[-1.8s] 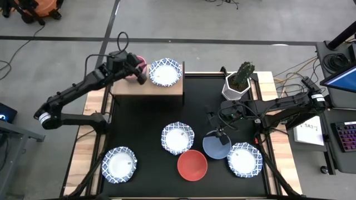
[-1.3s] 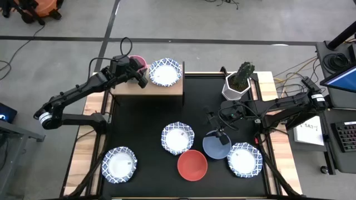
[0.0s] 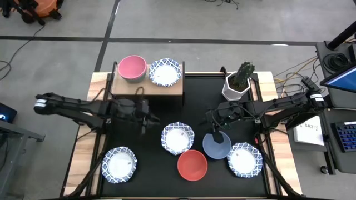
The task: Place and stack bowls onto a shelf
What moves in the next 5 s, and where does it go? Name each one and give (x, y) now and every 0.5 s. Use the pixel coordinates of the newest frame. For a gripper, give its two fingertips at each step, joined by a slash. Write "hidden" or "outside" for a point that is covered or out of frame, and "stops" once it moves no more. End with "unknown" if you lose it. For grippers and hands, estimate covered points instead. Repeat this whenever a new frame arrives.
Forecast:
blue patterned paper plate: (177, 138) (177, 138) (177, 138) (176, 137) (172, 107) (167, 80) (166, 66) (166, 70) (165, 74) stops
left gripper: (146, 101)/(160, 121) (159, 115)/(163, 129) (166, 126)/(170, 131) (166, 129)/(169, 131) (158, 99)/(161, 101) (153, 71)/(155, 73) (153, 58)/(155, 61) (153, 62)/(156, 64) (156, 70)/(159, 74) (162, 82)/(166, 85) (164, 88)/(166, 90)

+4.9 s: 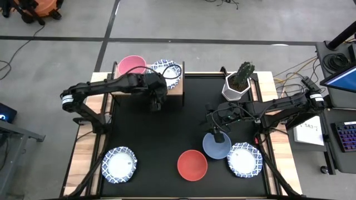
red bowl: (192, 165) (192, 165) (192, 165) (192, 165) (192, 165) (192, 165) (191, 165) (190, 165) (182, 160) (162, 119) (137, 68)
left gripper: (164, 88)/(166, 91) (164, 86)/(167, 88) (166, 101)/(169, 103) (168, 127)/(170, 131) (173, 136)/(176, 143) (175, 143)/(179, 149) (178, 150)/(181, 155) (179, 156)/(182, 159) (172, 149)/(174, 151) (149, 108)/(151, 110) (123, 60)/(126, 62)

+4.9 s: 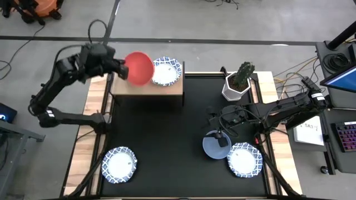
left gripper: (123, 60)/(126, 62) (123, 59)/(125, 61) (122, 57)/(124, 59) (121, 58)/(124, 60) (122, 53)/(126, 56) (124, 57)/(127, 60) (126, 63)/(129, 65) (128, 66)/(131, 68) (120, 64)/(135, 74) (125, 78)/(149, 95) (139, 88)/(160, 108)

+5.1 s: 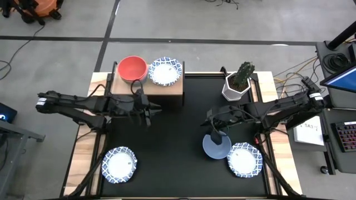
left gripper: (141, 90)/(162, 109) (145, 95)/(163, 115) (151, 101)/(165, 122) (144, 78)/(151, 87) (130, 61)/(133, 66) (122, 70)/(126, 74) (122, 75)/(128, 79) (123, 78)/(135, 86) (126, 83)/(147, 101) (134, 89)/(154, 109) (142, 94)/(161, 116)
right gripper: (211, 107)/(200, 126) (215, 105)/(206, 124) (215, 107)/(207, 126) (210, 109)/(205, 129) (204, 110)/(202, 130) (202, 109)/(201, 129) (202, 108)/(201, 129) (203, 108)/(201, 129) (206, 109)/(204, 129) (209, 112)/(206, 131) (212, 115)/(208, 132)

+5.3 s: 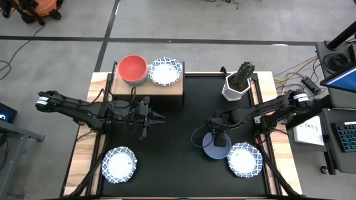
blue bowl: (217, 144) (217, 144) (209, 144) (202, 142) (199, 140) stops
blue patterned paper plate: (119, 164) (119, 164) (119, 164) (119, 164) (119, 164) (119, 164) (119, 164) (119, 164) (119, 164) (120, 165) (130, 161)
left gripper: (147, 97)/(165, 121) (147, 97)/(165, 122) (149, 99)/(167, 123) (152, 100)/(169, 124) (153, 101)/(170, 125) (152, 105)/(165, 125) (145, 132)/(150, 149) (137, 146)/(143, 159) (129, 156)/(138, 163) (126, 164)/(134, 167) (134, 165)/(137, 167)
right gripper: (214, 117)/(210, 133) (215, 125)/(212, 133) (210, 129)/(209, 133) (205, 128)/(204, 131) (203, 126)/(201, 130) (207, 115)/(201, 130) (213, 108)/(203, 131) (215, 111)/(204, 134) (215, 116)/(203, 138) (215, 119)/(203, 141) (214, 119)/(203, 140)

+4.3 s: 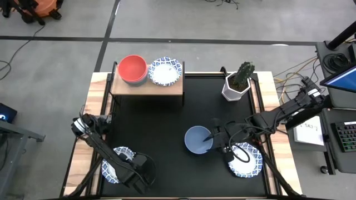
blue patterned paper plate: (119, 164) (122, 166) (154, 147) (168, 94) (165, 71) (164, 67) (165, 69) stops
left gripper: (125, 162)/(135, 166) (129, 166)/(133, 168) (148, 158)/(151, 160) (160, 109)/(163, 110) (164, 83)/(167, 83) (165, 78)/(167, 78) (166, 79)/(170, 79) (164, 79)/(171, 79) (168, 90)/(178, 90) (171, 107)/(180, 109) (169, 115)/(176, 118)

